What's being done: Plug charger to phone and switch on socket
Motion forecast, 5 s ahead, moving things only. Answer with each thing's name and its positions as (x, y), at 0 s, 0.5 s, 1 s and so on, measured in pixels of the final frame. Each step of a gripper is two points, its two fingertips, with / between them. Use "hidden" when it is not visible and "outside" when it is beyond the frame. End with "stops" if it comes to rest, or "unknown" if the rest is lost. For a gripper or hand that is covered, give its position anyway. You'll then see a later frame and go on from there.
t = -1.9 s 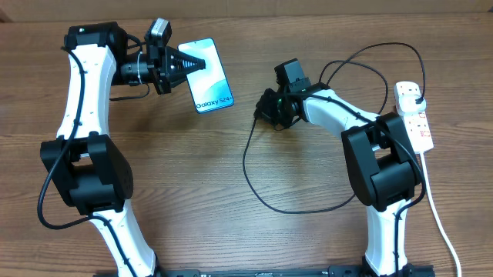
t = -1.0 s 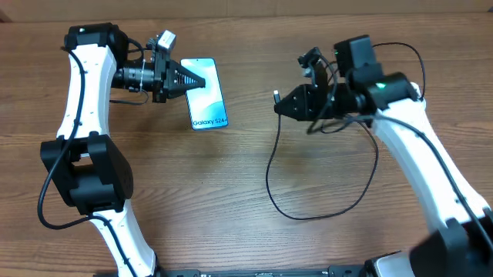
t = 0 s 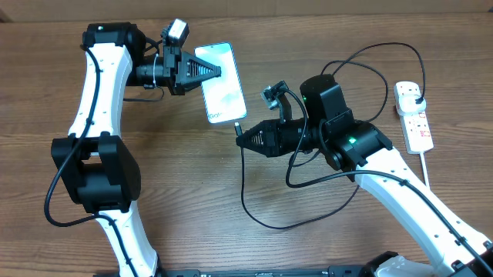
Galaxy smartphone with blue screen: (220, 82) (220, 78) (220, 78) (220, 78) (220, 78) (220, 78) (220, 77) (221, 78) (222, 80) (224, 88) (225, 105)
robot's left gripper: (220, 70)/(220, 70) (219, 66)/(219, 66) (219, 66)/(219, 66) (219, 66)/(219, 66) (219, 66)/(219, 66) (219, 66)/(219, 66) (219, 66)/(219, 66) (220, 68)/(220, 68) (222, 70)/(222, 70) (226, 74)/(226, 73) (225, 97)/(225, 97)
robot's right gripper: (239, 142)/(239, 141) (230, 143)/(230, 143) (229, 136)/(229, 136) (231, 134)/(231, 134) (231, 133)/(231, 133) (231, 133)/(231, 133) (233, 131)/(233, 131) (232, 131)/(232, 131) (232, 131)/(232, 131) (233, 130)/(235, 130) (243, 135)/(255, 134)

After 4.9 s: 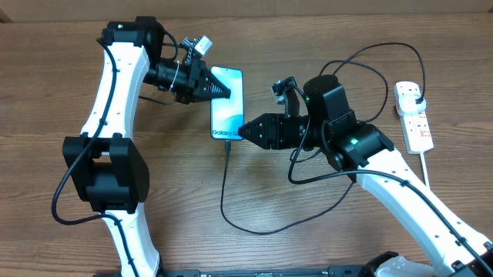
Galaxy smartphone with blue screen: (226, 103) (220, 112) (220, 119) (222, 125) (223, 130) stops
robot's left gripper: (228, 94)/(228, 93) (221, 105)/(221, 105) (220, 111)/(221, 111) (223, 122)/(224, 121) (217, 125)/(224, 121) (214, 127)/(222, 123) (204, 129)/(214, 125) (188, 113)/(199, 111) (153, 74)/(194, 73) stops
robot's right gripper: (241, 132)/(251, 131) (255, 145)/(273, 146) (259, 147)/(278, 149) (260, 149)/(279, 150) (262, 150)/(281, 152) (263, 153)/(283, 155) (266, 156)/(286, 158) (285, 154)/(299, 156) (360, 125)/(360, 125) (451, 107)/(451, 107) (447, 114)/(447, 114)

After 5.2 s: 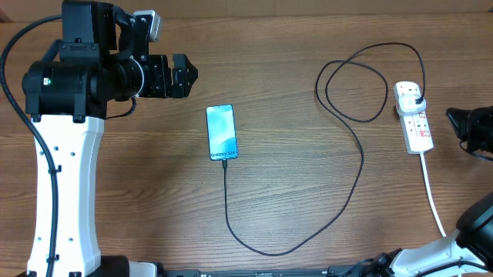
robot's right gripper: (449, 110)/(449, 110) (441, 113)/(441, 113) (428, 112)/(428, 112) (423, 113)/(423, 113) (423, 113)/(423, 113) (421, 114)/(421, 114) (416, 117)/(416, 117) (425, 120)/(425, 120) (469, 98)/(469, 98) (436, 69)/(436, 69) (362, 99)/(363, 99)

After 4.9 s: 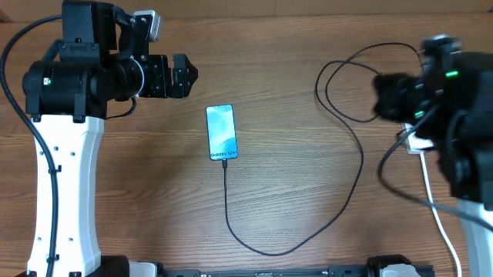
robot's right gripper: (371, 87)/(371, 87) (350, 108)/(369, 107) (337, 115)/(385, 110) (339, 114)/(387, 109) (355, 82)/(405, 81) (357, 109)/(403, 105) (353, 144)/(395, 138) (350, 152)/(388, 147) (347, 156)/(384, 153) stops

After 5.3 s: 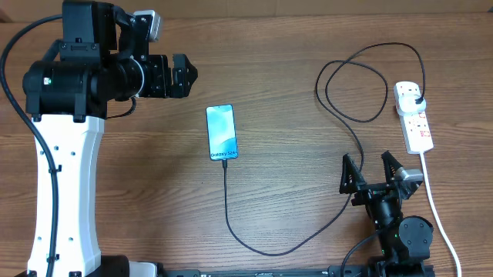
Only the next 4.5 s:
robot's left gripper: (152, 75)/(194, 74) (122, 79)/(172, 81) (131, 115)/(178, 125) (139, 143)/(184, 154) (135, 153)/(179, 162) (138, 155)/(181, 164) stops

